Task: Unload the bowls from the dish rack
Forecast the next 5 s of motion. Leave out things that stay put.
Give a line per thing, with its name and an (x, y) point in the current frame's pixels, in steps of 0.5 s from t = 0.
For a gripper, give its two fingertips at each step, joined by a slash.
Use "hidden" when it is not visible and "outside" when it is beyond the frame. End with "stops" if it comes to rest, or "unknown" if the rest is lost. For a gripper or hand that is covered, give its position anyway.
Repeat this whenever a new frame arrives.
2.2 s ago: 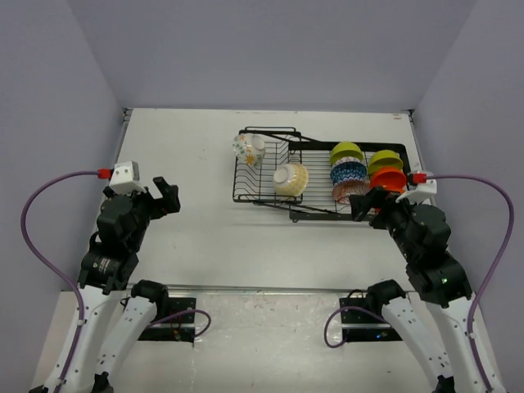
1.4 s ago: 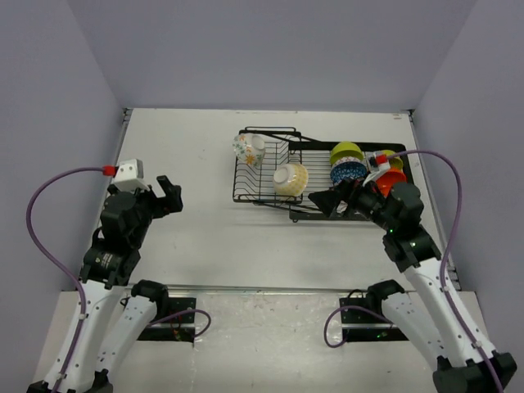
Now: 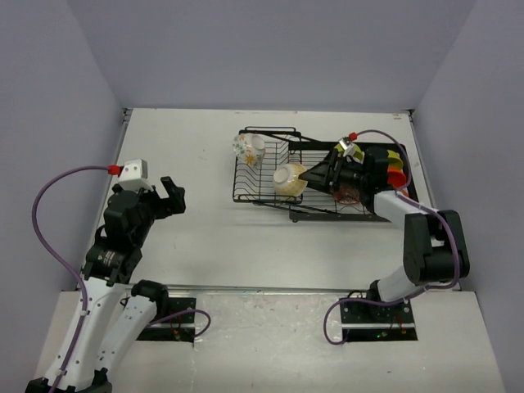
yellow checkered bowl: (291, 179) (291, 179) (291, 179) (291, 179) (291, 179) (289, 179) (288, 179) (285, 177) (282, 175) (263, 167) (248, 183)
robot's left gripper: (152, 192)/(182, 188) (152, 192)/(183, 189) (153, 192)/(184, 189) (154, 192)/(185, 189) (155, 192)/(186, 190) (155, 192)/(186, 190) (155, 192)/(186, 190) (156, 192)/(187, 190) (156, 192)/(187, 190) (153, 192)/(184, 189) (159, 132)/(189, 139)
robot's right gripper: (300, 176)/(306, 184) (299, 175)/(303, 182) (299, 173)/(303, 180) (300, 174)/(301, 180) (299, 177)/(298, 182) (296, 177)/(295, 181) (293, 179)/(292, 181) (289, 177)/(289, 178) (284, 171)/(284, 171) (274, 158)/(274, 158) (247, 226)/(248, 225)

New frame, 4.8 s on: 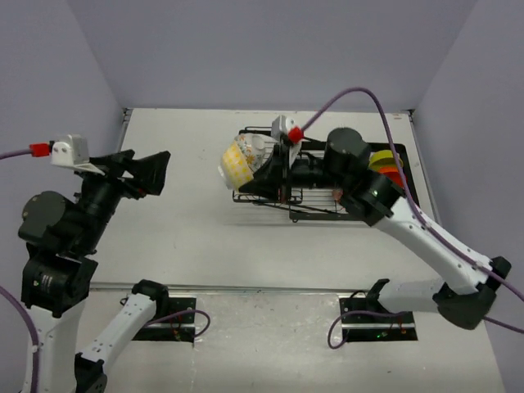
yellow checkered bowl: (237, 165) (264, 210) (268, 205) (269, 200) (211, 157) (176, 152) (181, 160) stops
robot's left gripper: (135, 149)/(169, 151) (194, 152)/(219, 156) (244, 188)/(263, 194) (253, 194)/(253, 194) (189, 154)/(190, 154) (163, 160)/(163, 160) (172, 170)/(172, 170) (160, 167)/(176, 148) (228, 139)/(239, 135) (231, 148)/(242, 141) (233, 152)/(243, 144)
robot's right gripper: (240, 185)/(240, 185) (263, 234)/(263, 233) (268, 221)/(268, 220) (266, 221)/(266, 220) (269, 222)/(286, 190) (309, 240)/(328, 210) (322, 254)/(336, 225) (316, 254)/(332, 226) (293, 251)/(313, 227) (286, 244)/(308, 223) (287, 245)/(307, 223)

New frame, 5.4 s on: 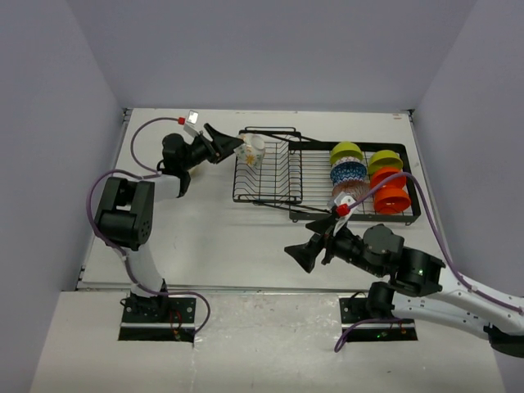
white floral bowl: (249, 149) (250, 149) (251, 149) (251, 149) (252, 149) (254, 149) (257, 148) (259, 147) (263, 147) (264, 146) (267, 131)
robot's left gripper: (236, 148)/(242, 141) (239, 148)/(243, 141) (241, 148)/(242, 142) (242, 147)/(242, 143) (243, 147)/(242, 143) (245, 144)/(245, 141) (247, 142)/(247, 140) (251, 139)/(250, 137) (259, 140)/(259, 138) (262, 138)/(261, 138) (264, 126)/(264, 126)
robot's right gripper: (285, 247)/(304, 225) (281, 253)/(298, 229) (279, 256)/(294, 231) (279, 258)/(293, 232) (278, 260)/(292, 233) (278, 261)/(291, 234) (278, 261)/(291, 234) (279, 262)/(292, 236) (281, 263)/(294, 236) stops

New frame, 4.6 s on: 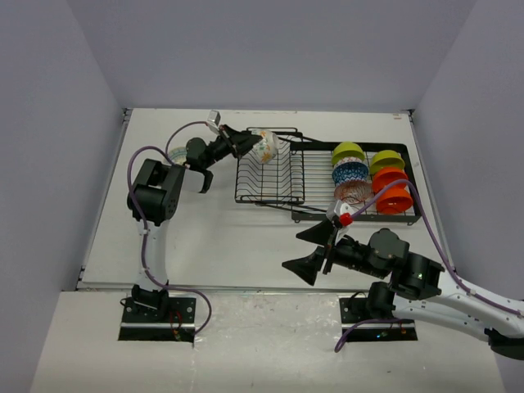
white floral bowl: (264, 146) (267, 129) (191, 122) (180, 147) (182, 159) stops
robot's left gripper: (262, 138)/(262, 138) (264, 123)/(264, 123) (209, 96)/(209, 96) (186, 146)/(186, 146) (190, 147)/(191, 147) (192, 154)/(192, 154) (192, 158)/(193, 159) (191, 158)/(192, 158) (193, 159)/(194, 159) (188, 157)/(196, 159) (189, 151)/(196, 152)
robot's right gripper: (282, 263)/(295, 236) (284, 264)/(297, 237) (288, 254)/(304, 229) (292, 252)/(309, 228) (291, 254)/(309, 229) (290, 258)/(306, 233) stops

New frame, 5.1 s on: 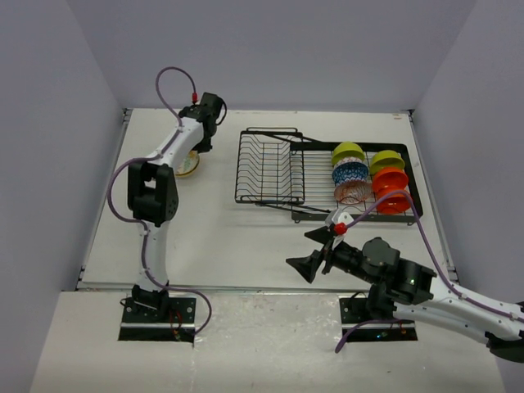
blue and red patterned bowl: (352, 190) (352, 190) (352, 190) (352, 190) (352, 190) (352, 190) (354, 191) (354, 190) (353, 186) (353, 172) (326, 148)
robot's left gripper: (189, 151)/(197, 151) (159, 155)/(191, 149) (139, 189)/(171, 181) (126, 198)/(159, 187) (127, 199)/(159, 189) (127, 199)/(159, 189) (128, 199)/(160, 189) (129, 198)/(161, 189) (129, 198)/(161, 189) (129, 198)/(161, 189) (119, 202)/(151, 189)
robot's right gripper: (286, 259)/(303, 235) (292, 242)/(315, 224) (338, 181)/(361, 193) (357, 170)/(363, 193) (354, 170)/(356, 189) (352, 176)/(353, 185) (354, 178)/(354, 179) (354, 178)/(354, 179) (352, 176)/(352, 177) (354, 164)/(354, 164) (314, 147)/(314, 147)

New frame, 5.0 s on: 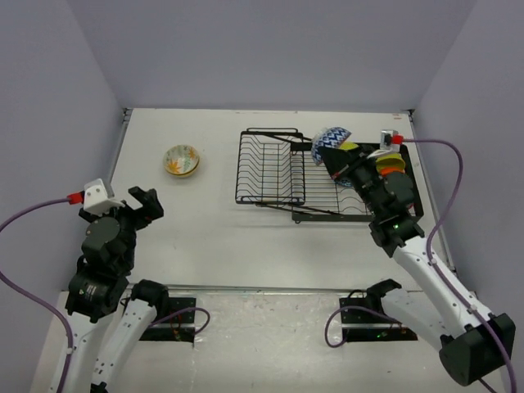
blue and red patterned bowl: (331, 145) (241, 209) (243, 229) (244, 224) (242, 219) (246, 215) (248, 210) (242, 207) (187, 179) (204, 191) (206, 192)
robot's left gripper: (121, 201)/(152, 189) (119, 191)/(152, 180) (197, 199)/(220, 203) (203, 202)/(226, 208) (197, 201)/(224, 207) (204, 185)/(233, 190) (227, 194)/(248, 200) (230, 202)/(231, 202) (169, 182)/(169, 182) (190, 198)/(190, 198) (191, 197)/(191, 197)
robot's right gripper: (319, 147)/(320, 147) (235, 234)/(235, 233) (250, 253)/(250, 252) (249, 244)/(249, 243) (248, 239)/(248, 239) (253, 234)/(253, 234) (254, 236)/(254, 235) (252, 233)/(251, 227) (265, 211)/(282, 180) (315, 184)/(347, 171) (314, 192)/(344, 183)

